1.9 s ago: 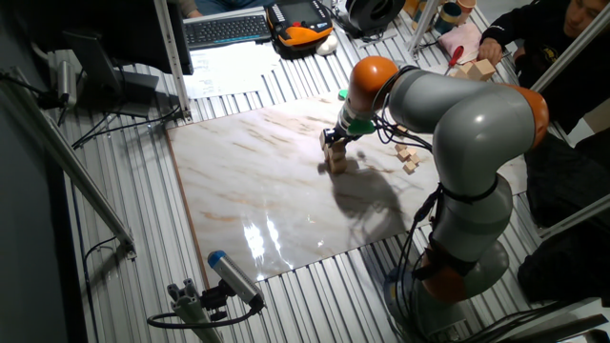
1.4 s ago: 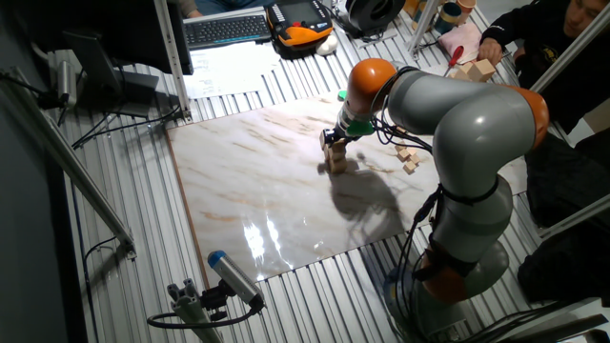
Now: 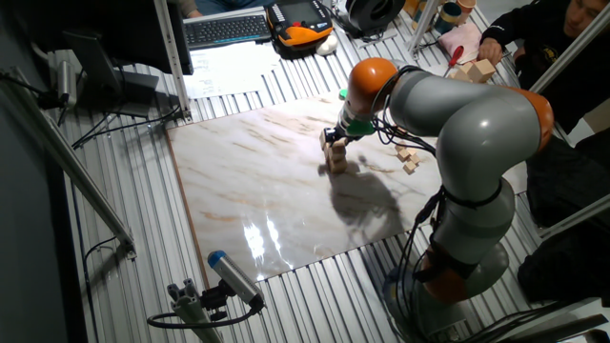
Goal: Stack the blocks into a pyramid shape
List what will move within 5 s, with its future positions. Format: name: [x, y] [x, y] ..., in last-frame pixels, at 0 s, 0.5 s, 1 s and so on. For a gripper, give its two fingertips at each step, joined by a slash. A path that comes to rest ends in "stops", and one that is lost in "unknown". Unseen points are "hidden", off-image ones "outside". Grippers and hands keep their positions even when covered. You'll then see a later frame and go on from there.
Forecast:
gripper: [330, 143]/[343, 143] [334, 138]/[346, 138] [347, 129]/[350, 129] [357, 126]/[357, 126] [363, 125]/[363, 125] [365, 125]/[365, 125] [365, 125]/[365, 125] [366, 125]/[369, 125] [371, 122]/[382, 121] [381, 119]/[398, 118] [390, 121]/[408, 122]

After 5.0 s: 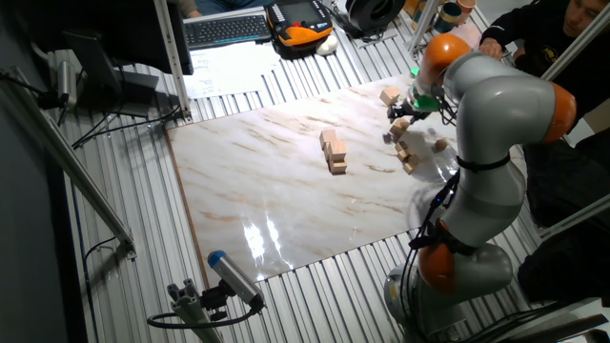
wooden cube: [400, 128] [400, 128] [401, 127] [401, 126] [401, 126] [401, 126] [402, 126] [402, 126] [397, 119] [387, 108] [381, 109]
gripper: [390, 121]/[408, 122] [393, 124]/[410, 127] [394, 122]/[411, 128] [393, 118]/[414, 128] [393, 116]/[413, 127] [392, 119]/[410, 130] [393, 123]/[407, 130] [395, 122]/[406, 127] [389, 115]/[401, 119] [379, 107]/[391, 110] [366, 111]/[379, 113]

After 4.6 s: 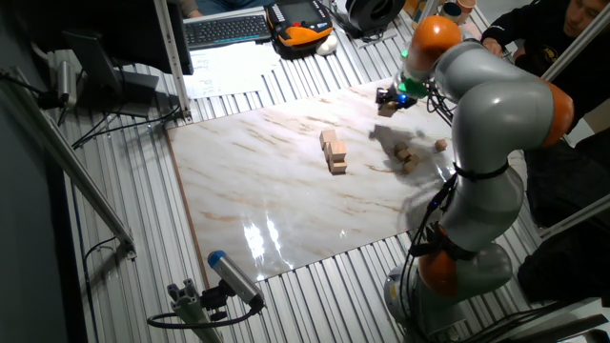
wooden cube: [387, 108] [379, 110] [372, 111] [366, 112] [359, 112] [346, 116] [333, 129] [331, 134] [332, 136] stops
gripper: [376, 107]/[389, 110] [364, 111]/[376, 114] [360, 113]/[372, 114] [360, 114]/[371, 113] [351, 113]/[363, 112] [338, 117]/[350, 117] [324, 128]/[337, 128] [325, 130]/[337, 130] [326, 134]/[338, 133] stops

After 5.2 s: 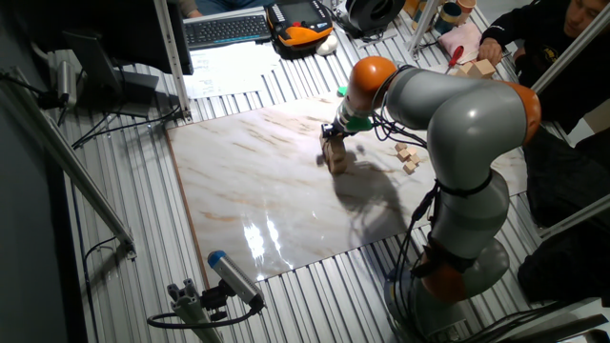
gripper: [326, 138]/[339, 138] [326, 138]/[339, 138] [326, 138]/[339, 138] [326, 134]/[342, 134] [330, 126]/[345, 127] [339, 115]/[353, 118] [345, 107]/[363, 113] [353, 103]/[371, 109] [356, 106]/[366, 109] [359, 106]/[364, 108] [358, 102]/[369, 108]

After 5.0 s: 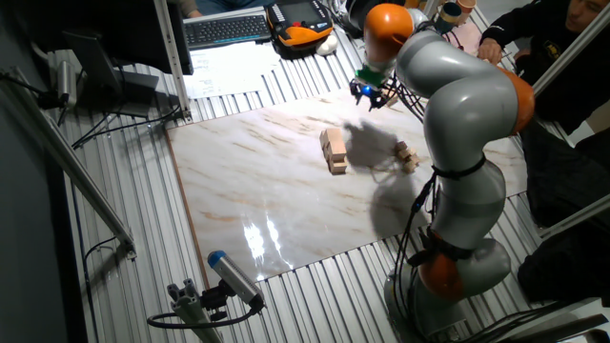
gripper: [358, 102]/[369, 108] [364, 88]/[379, 98] [371, 81]/[386, 92] [380, 79]/[395, 89] [384, 79]/[398, 89] [383, 81]/[396, 91] [382, 81]/[398, 95] [382, 84]/[398, 97] [381, 86]/[397, 100] [387, 92]/[397, 99] [388, 89]/[399, 96]

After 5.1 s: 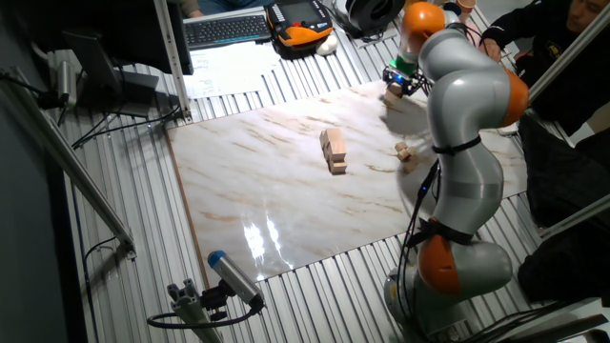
wooden cube: [394, 92] [385, 94] [377, 95] [370, 96] [369, 96] [367, 96] [357, 105] [348, 114] [343, 121] [338, 127] [335, 132]
gripper: [387, 88]/[398, 95] [381, 87]/[393, 93] [372, 89]/[384, 93] [362, 92]/[376, 95] [362, 92]/[375, 94] [360, 94]/[373, 94] [350, 101]/[364, 102] [339, 111]/[353, 113] [327, 120]/[341, 122] [326, 126]/[340, 125] [327, 129]/[340, 127]

